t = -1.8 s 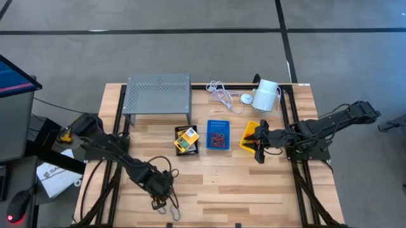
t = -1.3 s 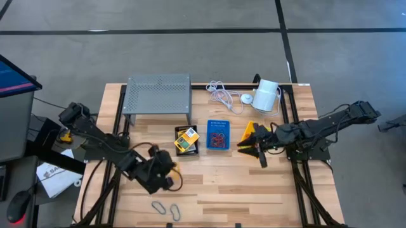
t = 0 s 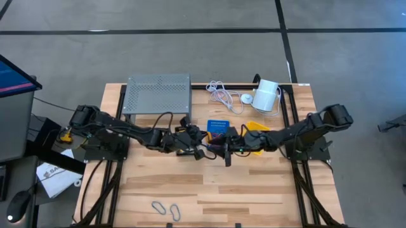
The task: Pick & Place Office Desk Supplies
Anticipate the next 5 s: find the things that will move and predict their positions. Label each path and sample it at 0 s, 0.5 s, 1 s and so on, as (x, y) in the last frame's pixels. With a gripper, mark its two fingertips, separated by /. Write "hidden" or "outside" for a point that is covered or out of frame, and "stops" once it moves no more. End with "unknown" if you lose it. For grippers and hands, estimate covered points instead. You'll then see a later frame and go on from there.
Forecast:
orange ring: (209, 137) (208, 139) (209, 138) (209, 139) (211, 140) (212, 140) (212, 140) (236, 134) (251, 134) stops
robot's left gripper: (209, 133)/(209, 133) (208, 134)/(208, 135) (208, 134)/(208, 134) (210, 135)/(210, 135) (210, 135)/(210, 135) (209, 133)/(211, 137) (208, 135)/(210, 141) (203, 137)/(205, 143) (201, 142)/(202, 147) (198, 161)/(199, 165) (194, 168)/(194, 173)
robot's right gripper: (207, 148)/(208, 142) (210, 146)/(211, 140) (210, 143)/(212, 137) (209, 139)/(212, 133) (210, 137)/(210, 137) (210, 138)/(210, 138) (212, 137)/(212, 137) (232, 130)/(232, 130) (259, 132)/(259, 132) (256, 138)/(257, 137) (254, 142)/(258, 136)

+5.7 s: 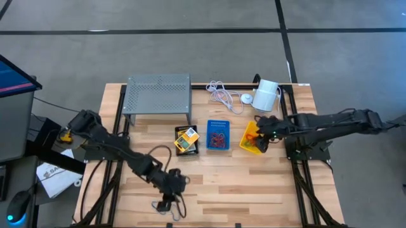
light blue carabiner: (175, 212) (175, 212) (175, 212) (177, 211) (186, 193) (200, 163) (203, 138) (216, 136) (219, 136) stops
robot's left gripper: (180, 198)/(179, 203) (172, 205)/(170, 210) (175, 200)/(174, 205) (175, 202)/(175, 202) (185, 192)/(184, 192) (194, 157)/(194, 157) (204, 136)/(204, 136) (213, 134)/(213, 134) (217, 137)/(217, 137) (214, 137)/(215, 138) (213, 135)/(215, 140)
robot's right gripper: (253, 139)/(256, 133) (255, 136)/(257, 130) (255, 140)/(257, 135) (256, 140)/(257, 136) (256, 140)/(258, 136) (252, 139)/(253, 135) (243, 140)/(244, 135) (238, 137)/(239, 132) (239, 141)/(240, 136) (239, 143)/(240, 138) (240, 147)/(240, 142)

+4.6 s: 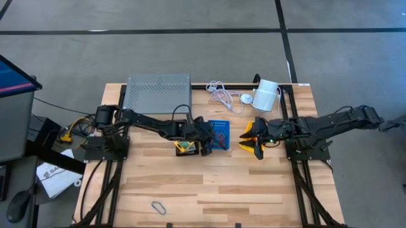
light blue carabiner: (159, 208) (159, 208) (159, 208) (159, 208) hidden hidden hidden hidden hidden (167, 203) hidden
robot's left gripper: (214, 136)/(215, 138) (213, 134)/(215, 141) (211, 137)/(212, 145) (186, 185)/(184, 192) (170, 207)/(167, 214) (163, 203)/(158, 209) (161, 200)/(156, 205) (159, 203)/(155, 208) (161, 200)/(161, 200) (166, 200)/(166, 200) (165, 203)/(164, 204)
robot's right gripper: (239, 143)/(240, 138) (240, 148)/(240, 143) (241, 150)/(241, 145) (242, 150)/(242, 145) (241, 149)/(242, 144) (241, 150)/(242, 145) (243, 156)/(243, 151) stops

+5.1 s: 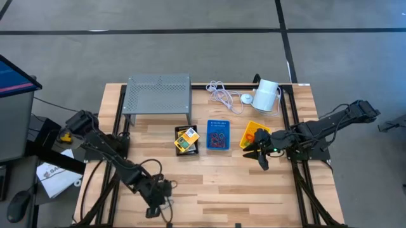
robot's left gripper: (164, 203)/(164, 204) (164, 201)/(164, 203) (165, 202)/(165, 204) (165, 201)/(165, 204) (166, 201)/(165, 207) (166, 200)/(165, 206) (168, 200)/(167, 206) (167, 201)/(166, 203) (168, 201)/(168, 201) (170, 200)/(170, 200) (173, 196)/(173, 196)
robot's right gripper: (243, 156)/(243, 151) (244, 156)/(244, 151) (244, 156)/(244, 151) (245, 160)/(245, 155) (245, 160)/(245, 155) (245, 160)/(245, 155) (245, 160)/(245, 155) (245, 160)/(245, 155) (246, 162)/(246, 157) stops

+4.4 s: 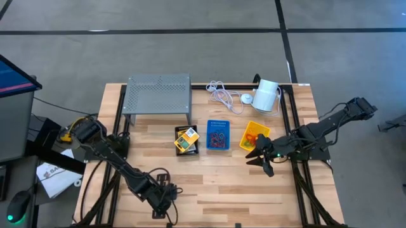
light blue carabiner: hidden hidden (185, 171) (197, 153) (213, 136) (220, 134) stops
robot's left gripper: (170, 200)/(170, 200) (172, 198)/(172, 198) (178, 180)/(178, 180) (200, 149)/(200, 149) (215, 131)/(215, 131) (218, 131)/(218, 131) (216, 129)/(217, 133) (219, 132)/(218, 138) (204, 132)/(203, 137) stops
robot's right gripper: (246, 163)/(246, 158) (246, 163)/(246, 158) (246, 163)/(246, 158) (243, 159)/(243, 154) (240, 147)/(240, 141) (237, 137)/(238, 132) (236, 133)/(237, 129) (244, 136)/(245, 131) (247, 144)/(249, 139) (251, 150)/(253, 144) (248, 151)/(250, 145)

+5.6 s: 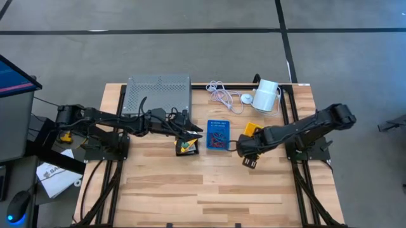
robot's left gripper: (203, 132)/(203, 137) (203, 132)/(203, 137) (202, 131)/(201, 136) (186, 149)/(185, 154) (180, 156)/(179, 161) (182, 152)/(181, 157) (182, 147)/(182, 153) (183, 146)/(182, 156) (184, 148)/(182, 157) (186, 148)/(186, 153) (184, 155)/(184, 155)
robot's right gripper: (248, 154)/(250, 148) (249, 155)/(251, 149) (245, 156)/(246, 150) (235, 145)/(237, 139) (235, 144)/(236, 139) (235, 146)/(237, 141) (235, 147)/(236, 141) (236, 148)/(237, 143) stops

